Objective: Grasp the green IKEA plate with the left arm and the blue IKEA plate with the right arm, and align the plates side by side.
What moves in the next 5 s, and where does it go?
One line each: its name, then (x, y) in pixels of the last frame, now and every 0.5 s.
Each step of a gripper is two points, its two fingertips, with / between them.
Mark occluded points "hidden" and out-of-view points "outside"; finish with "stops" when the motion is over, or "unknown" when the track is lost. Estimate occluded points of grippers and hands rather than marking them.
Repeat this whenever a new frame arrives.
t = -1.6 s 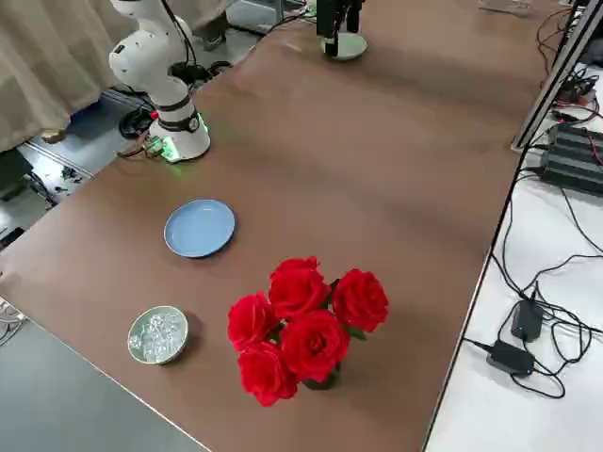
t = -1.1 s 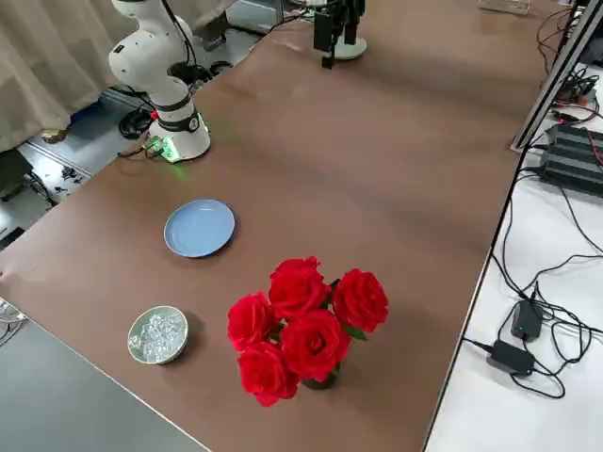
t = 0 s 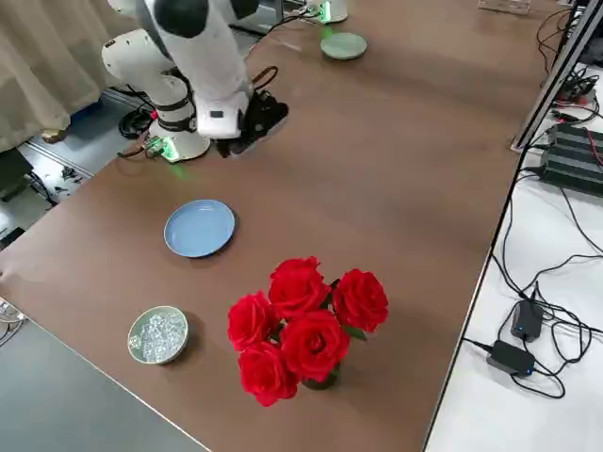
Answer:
blue plate: (200, 228) (200, 228) (200, 228) (200, 228) (220, 223) (241, 218) (263, 206) (286, 192) (309, 179) (323, 168) (334, 158)
pale green plate: (344, 45) (344, 45) (344, 45) (344, 45) (344, 45) (344, 45) (345, 46) (346, 47) (347, 49) (351, 53) (356, 57)
left gripper: (224, 157)/(235, 138) (214, 181)/(224, 163) (204, 206)/(214, 187) (193, 230)/(204, 212) (213, 226)/(222, 210) (233, 222)/(241, 208) (258, 211)/(265, 198) (283, 197)/(289, 186) (309, 183)/(314, 174) (322, 173)/(327, 164) (332, 163)/(337, 154)
right gripper: outside outside outside outside outside (341, 48)/(355, 40) (344, 51)/(355, 43) (347, 54)/(356, 48) (350, 58)/(356, 53) (356, 64)/(361, 59) (362, 70)/(367, 66)

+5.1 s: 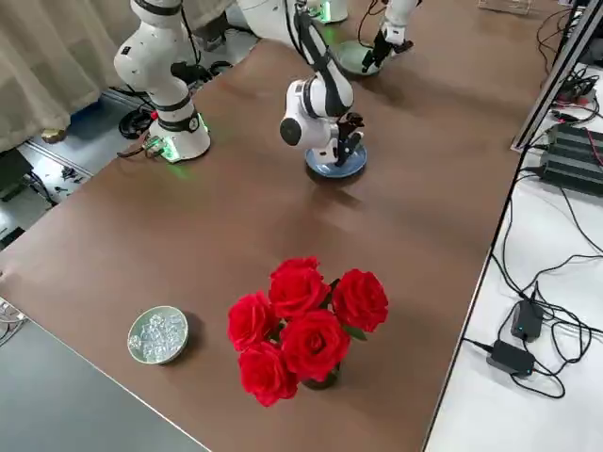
blue plate: (336, 156) (344, 147) (351, 137) stops
pale green plate: (357, 58) (362, 67) (367, 75) (374, 80) (379, 85) (380, 89) (381, 93) (382, 97) hidden hidden hidden
left gripper: (334, 161)/(339, 153) (343, 151)/(348, 142) (352, 141)/(356, 132) (355, 138)/(359, 129) (356, 139)/(361, 129) (357, 140)/(364, 127) (358, 141)/(367, 125) (363, 143)/(373, 123) (384, 146)/(393, 124) (396, 155)/(405, 128) (390, 159)/(402, 128)
right gripper: (364, 72)/(368, 67) (368, 81)/(373, 75) (372, 90)/(377, 84) (379, 94)/(383, 89) (385, 97)/(390, 92) (387, 101)/(392, 97) (390, 106)/(394, 101) (392, 110)/(395, 105) (390, 111)/(394, 107) (387, 113)/(391, 108) (386, 114)/(389, 110)

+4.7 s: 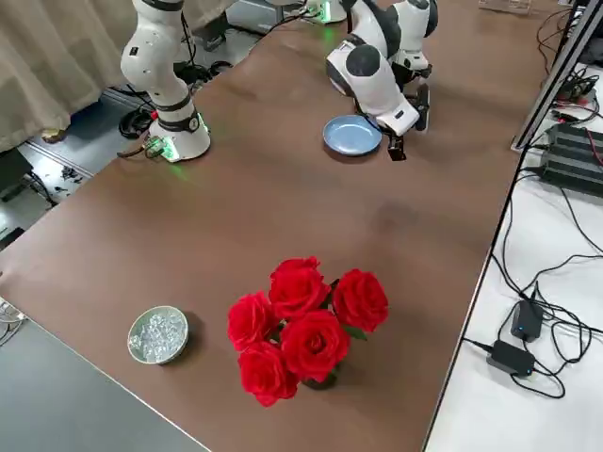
left gripper: (399, 160)/(408, 130) (385, 158)/(398, 127) (372, 157)/(387, 125) (355, 150)/(374, 118) (324, 123)/(348, 94) (307, 104)/(334, 78) (311, 99)/(337, 73) (315, 94)/(341, 68) (318, 90)/(343, 65) stops
right gripper: (386, 114)/(390, 109) (385, 115)/(389, 110) (384, 115)/(388, 111) (383, 116)/(387, 111) (382, 116)/(386, 110) (381, 117)/(385, 109) (379, 118)/(385, 108) (377, 118)/(385, 106) (384, 107)/(392, 93) (397, 87)/(404, 73) outside

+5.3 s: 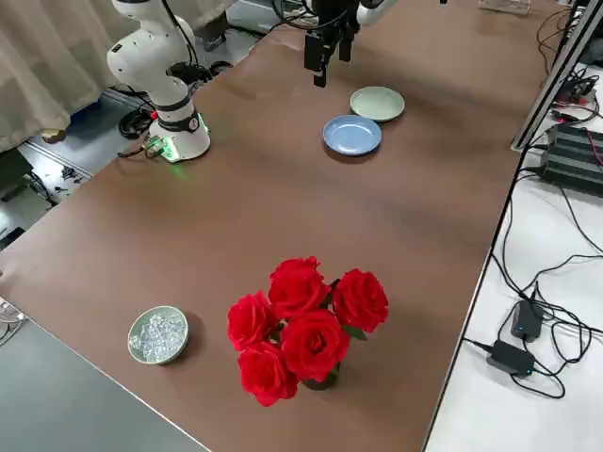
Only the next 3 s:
left gripper: (320, 87)/(345, 61) (323, 82)/(347, 57) (325, 78)/(349, 53) (325, 79)/(348, 54) (329, 80)/(351, 55) (335, 81)/(355, 57) (342, 82)/(360, 58)

